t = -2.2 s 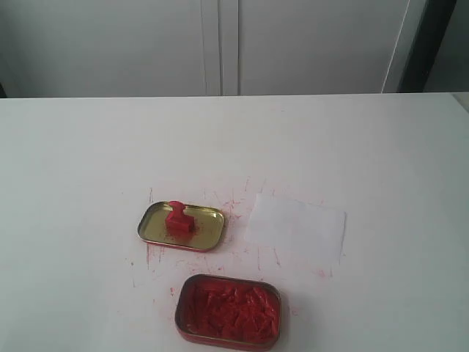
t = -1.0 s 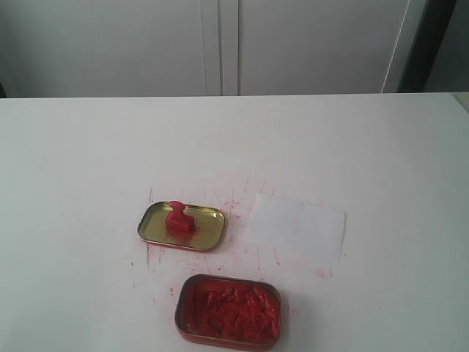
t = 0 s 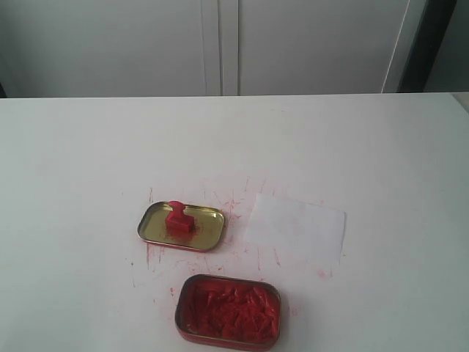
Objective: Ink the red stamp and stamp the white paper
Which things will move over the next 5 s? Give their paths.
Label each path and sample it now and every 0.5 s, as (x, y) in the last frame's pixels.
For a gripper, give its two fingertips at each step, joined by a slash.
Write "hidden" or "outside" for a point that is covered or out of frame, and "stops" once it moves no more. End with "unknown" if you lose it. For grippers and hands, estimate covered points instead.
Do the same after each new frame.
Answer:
robot's right gripper: outside outside outside outside outside (465, 183)/(465, 183) (403, 173)/(403, 173) (335, 171)/(335, 171) (272, 171)/(272, 171) (224, 176)/(224, 176) (185, 181)/(185, 181)

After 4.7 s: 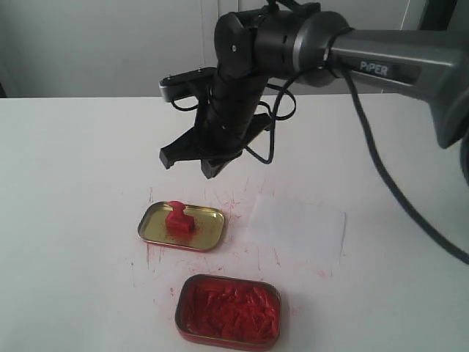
red stamp: (180, 219) (180, 219) (180, 219) (180, 219) (180, 221) (182, 218) (183, 204) (181, 199) (220, 260) hidden hidden
robot's right gripper: (207, 175)/(207, 175) (172, 183)/(172, 183) (164, 201)/(173, 187) (169, 218)/(180, 200) (176, 219)/(186, 201) (177, 219)/(185, 203) (179, 209)/(183, 203) (179, 199)/(185, 194) (210, 261)/(215, 253) (232, 304)/(236, 296) (221, 310)/(225, 301)

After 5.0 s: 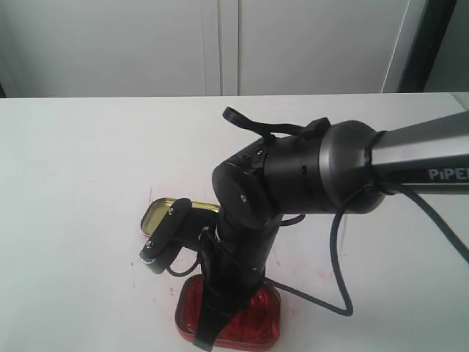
red stamp: hidden hidden hidden hidden hidden hidden hidden hidden (218, 258) (248, 241) (270, 217)
red ink tin: (228, 312) (228, 312) (227, 312) (225, 308) (223, 304) (219, 297) (222, 297) (216, 287) (219, 291) stops
robot's right gripper: (221, 310)/(225, 301) (229, 322)/(232, 313) (227, 320)/(231, 311) (226, 314)/(231, 306) (216, 301)/(223, 294) (211, 291)/(218, 284) (218, 291)/(224, 285) (214, 275)/(221, 269) (215, 275)/(222, 269) (237, 244)/(244, 239) (267, 204)/(275, 200)

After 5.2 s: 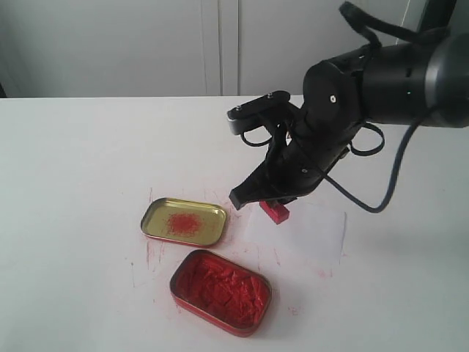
red stamp: (276, 208) (293, 211) (294, 213) (292, 214) stops
robot's right gripper: (268, 203)/(275, 199) (289, 211)/(295, 208) (287, 213)/(294, 211) (286, 211)/(292, 209) (285, 225)/(291, 222) (285, 230)/(291, 227) (285, 232)/(291, 230) (283, 224)/(290, 222) (280, 221)/(287, 219) (286, 211)/(292, 210) (281, 208)/(288, 208)

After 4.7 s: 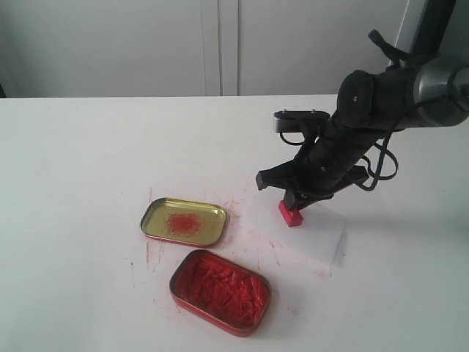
red stamp: (292, 210) (288, 216) (288, 209) (283, 199) (256, 178) (231, 172) (225, 175) (226, 180) (230, 182) (232, 182) (236, 183)
robot's right gripper: (285, 208)/(292, 207) (282, 213)/(288, 213) (282, 216)/(289, 216) (282, 195)/(289, 196) (247, 165)/(253, 168) (224, 157)/(229, 162) (218, 167)/(222, 171) (222, 172)/(226, 176) (219, 167)/(233, 181) (221, 169)/(237, 187) (241, 163)/(259, 179)

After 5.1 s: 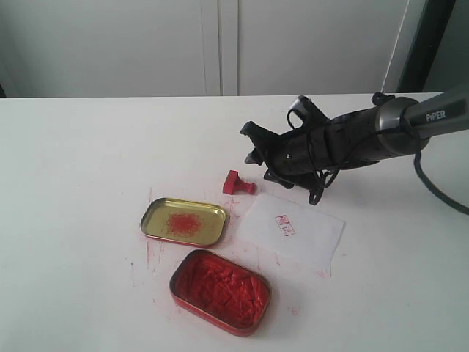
robot's right gripper: (243, 160)/(261, 176) (235, 157)/(236, 158) (258, 190)/(258, 191) (330, 231)/(330, 231) (423, 243)/(423, 243) outside outside outside outside outside outside

